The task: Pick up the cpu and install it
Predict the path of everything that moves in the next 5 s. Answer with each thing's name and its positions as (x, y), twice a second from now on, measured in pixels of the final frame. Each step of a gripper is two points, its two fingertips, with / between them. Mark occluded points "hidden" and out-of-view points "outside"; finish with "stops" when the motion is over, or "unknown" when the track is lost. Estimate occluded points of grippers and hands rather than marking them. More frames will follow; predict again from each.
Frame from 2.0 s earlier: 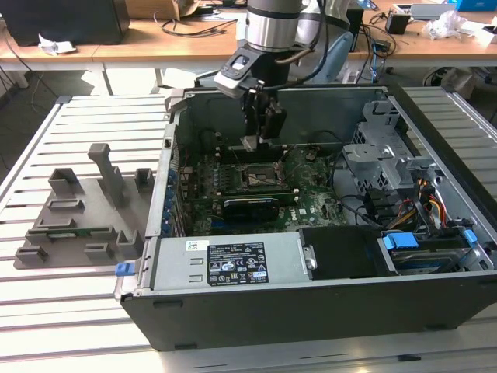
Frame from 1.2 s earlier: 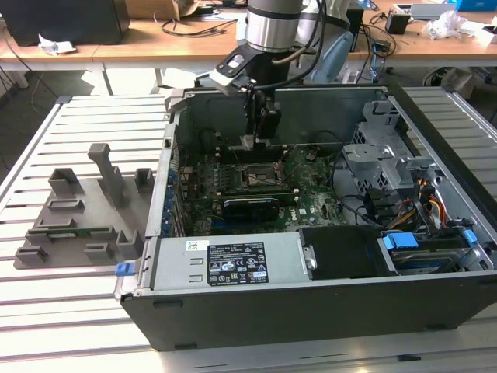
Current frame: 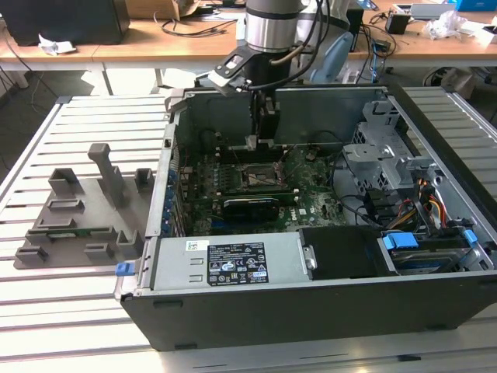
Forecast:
square silver CPU: (258, 142) (261, 144) (262, 149) (262, 154) (262, 160) (261, 165) (261, 169) (261, 172) stops
gripper: (262, 155)/(258, 141) (264, 155)/(260, 141) (265, 157)/(261, 143) (265, 166)/(261, 153) (264, 170)/(260, 156) (264, 176)/(261, 162) (264, 180)/(260, 166) (263, 184)/(260, 169) stops

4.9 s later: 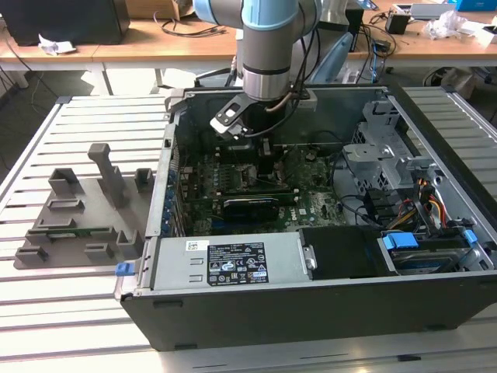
gripper: (262, 186)/(259, 171) (261, 186)/(258, 172) (262, 187)/(258, 170) (262, 187)/(258, 170) (262, 182)/(258, 166) (260, 177)/(259, 169) stops

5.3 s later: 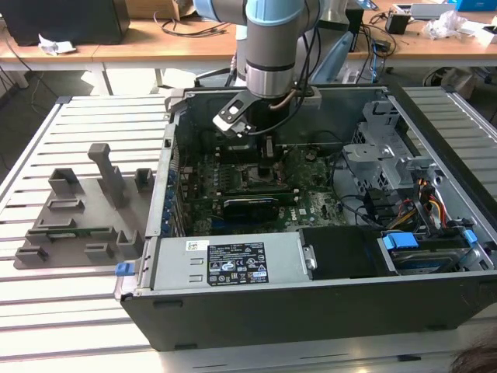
gripper: (263, 178)/(263, 177) (266, 178)/(266, 177) (266, 174)/(266, 174) (267, 166)/(267, 166) (267, 162)/(267, 162) (267, 160)/(267, 160) (268, 159)/(268, 158) (268, 156)/(268, 156) (268, 153)/(268, 152) (269, 143)/(269, 143) (269, 142)/(269, 141)

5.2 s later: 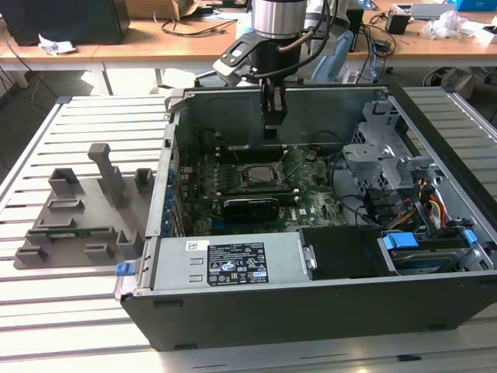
gripper: (269, 142)/(269, 141) (269, 142)/(269, 141) (269, 142)/(269, 141) (280, 141)/(280, 141) (294, 141)/(294, 140) (309, 141)/(309, 140) (314, 147)/(314, 147) (313, 151)/(313, 151) (312, 156)/(312, 155) (310, 157)/(310, 156) (307, 157)/(307, 157)

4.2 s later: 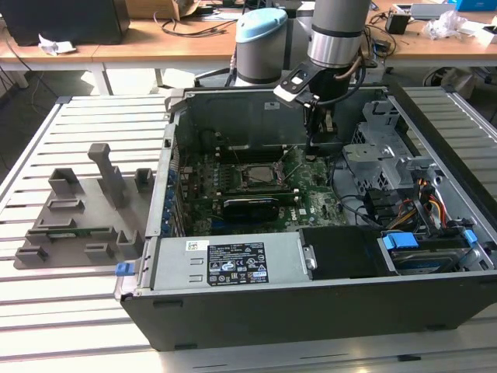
metal CPU retention bracket: (290, 164) (290, 164) (289, 163) (285, 162) (284, 162) (283, 162) (282, 162) (277, 163) (272, 165) (267, 167) (262, 171)
gripper: (311, 156)/(311, 156) (309, 157)/(309, 157) (306, 157)/(306, 157) (299, 157)/(299, 157) (297, 157)/(297, 157) (295, 157)/(295, 157) (293, 158)/(293, 157) (292, 158)/(292, 157) (289, 158)/(289, 158) stops

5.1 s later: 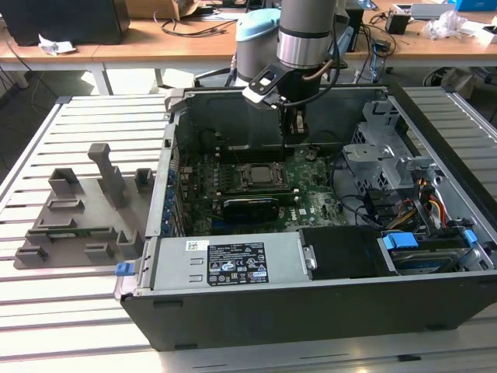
gripper: (287, 158)/(286, 158) (283, 160)/(282, 160) (271, 166)/(271, 166) (265, 171)/(265, 171) (258, 175)/(258, 174) (253, 177)/(253, 177) (250, 178)/(250, 178) (254, 178)/(254, 178) (265, 177)/(265, 177) (268, 173)/(268, 173) (270, 169)/(270, 169)

